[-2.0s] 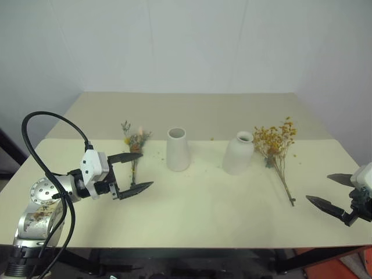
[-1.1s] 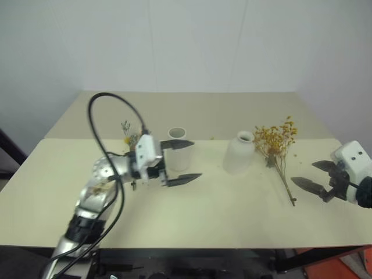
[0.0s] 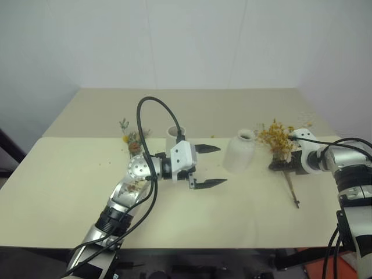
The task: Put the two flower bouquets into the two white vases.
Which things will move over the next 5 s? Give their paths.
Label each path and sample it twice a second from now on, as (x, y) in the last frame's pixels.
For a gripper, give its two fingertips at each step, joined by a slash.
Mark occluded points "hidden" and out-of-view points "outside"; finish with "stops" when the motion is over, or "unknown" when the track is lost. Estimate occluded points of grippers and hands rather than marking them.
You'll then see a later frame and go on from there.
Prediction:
yellow flower bouquet: (281, 153) (280, 151) (282, 145) (291, 101) (292, 70) (287, 59) (272, 84) (261, 93) (245, 109) (250, 112) (246, 113)
left gripper: (221, 149)/(227, 180) (221, 149)/(227, 180) (220, 149)/(226, 179) (212, 144)/(221, 171) (207, 142)/(219, 167) (205, 141)/(218, 164) (205, 141)/(218, 164) (205, 140)/(218, 164) (205, 141)/(218, 165) (205, 142)/(217, 166) (183, 164)/(199, 182)
right gripper: (271, 164)/(269, 167) (281, 163)/(279, 167) (283, 158)/(281, 161) (280, 126)/(277, 128) (268, 102)/(265, 103) (259, 94)/(254, 95) (251, 112)/(246, 113) (250, 116)/(238, 118) (258, 125)/(234, 133) (271, 135)/(245, 145) (243, 169)/(229, 190)

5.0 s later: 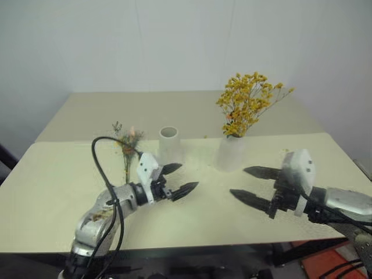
yellow flower bouquet: (246, 113) (256, 115) stops
mixed bouquet with pine cone: (128, 151) (135, 149) (135, 149) (134, 148) (134, 148) (133, 112) (131, 68) (136, 38) (156, 53) (172, 68) (173, 84)
left gripper: (183, 164)/(199, 182) (144, 156)/(148, 156) (138, 155)/(142, 155) (134, 157)/(140, 157) (131, 159)/(138, 160) (134, 127)/(138, 128) (136, 86)/(140, 87) (145, 59)/(149, 59) (161, 77)/(165, 77) (174, 94)/(178, 95) (171, 105)/(178, 111)
right gripper: (243, 169)/(229, 190) (200, 170)/(194, 196) (198, 169)/(192, 195) (198, 169)/(192, 194) (198, 168)/(192, 193) (203, 161)/(193, 183) (209, 152)/(195, 172) (216, 146)/(198, 163) (222, 148)/(202, 164) (227, 151)/(206, 165) (227, 153)/(207, 167)

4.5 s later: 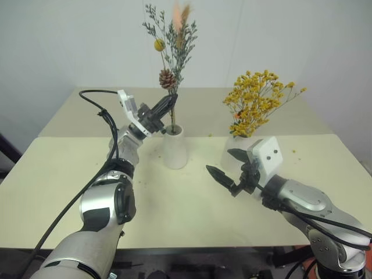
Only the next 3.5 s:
mixed bouquet with pine cone: (172, 68) (173, 84) (174, 101) (175, 111) stops
left gripper: (174, 94)/(178, 95) (171, 105)/(178, 111) (167, 115)/(177, 127) (153, 122)/(166, 138) (131, 139)/(144, 162) (126, 156)/(137, 183) (123, 153)/(134, 180) (123, 151)/(134, 177)
right gripper: (227, 151)/(206, 165) (227, 153)/(207, 167) (228, 155)/(208, 169) (231, 157)/(211, 171) (264, 165)/(244, 180) (302, 172)/(282, 189) (313, 174)/(292, 191) (314, 175)/(294, 191)

